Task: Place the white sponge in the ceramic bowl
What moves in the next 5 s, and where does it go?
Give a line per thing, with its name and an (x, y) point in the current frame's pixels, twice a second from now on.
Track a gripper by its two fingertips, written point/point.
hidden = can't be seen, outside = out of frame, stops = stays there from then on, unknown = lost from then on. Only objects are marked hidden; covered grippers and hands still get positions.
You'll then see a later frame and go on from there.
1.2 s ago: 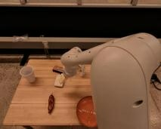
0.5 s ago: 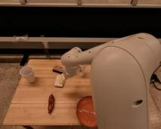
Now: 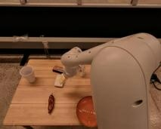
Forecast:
white sponge: (60, 81) (60, 81) (60, 81) (60, 81) (60, 81) (60, 81) (60, 81) (60, 81) (61, 81) (62, 81) (66, 82)
robot's right gripper: (61, 83)/(75, 76) (61, 83)/(75, 76) (61, 83)/(75, 76) (55, 82)/(70, 74) (53, 82)/(67, 75) (53, 83)/(67, 77) (53, 83)/(68, 79) (54, 84)/(65, 80) (58, 83)/(61, 82) (61, 82)/(62, 82) (66, 82)/(67, 81)

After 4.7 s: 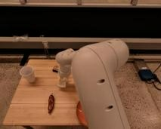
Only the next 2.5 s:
white sponge: (62, 81) (68, 83) (76, 89) (85, 96) (89, 101) (92, 107)
robot's right gripper: (63, 82)/(64, 81) (70, 83)/(71, 83) (78, 89)/(79, 89) (86, 96)/(89, 96) (85, 102)/(99, 100) (84, 103)/(101, 99)

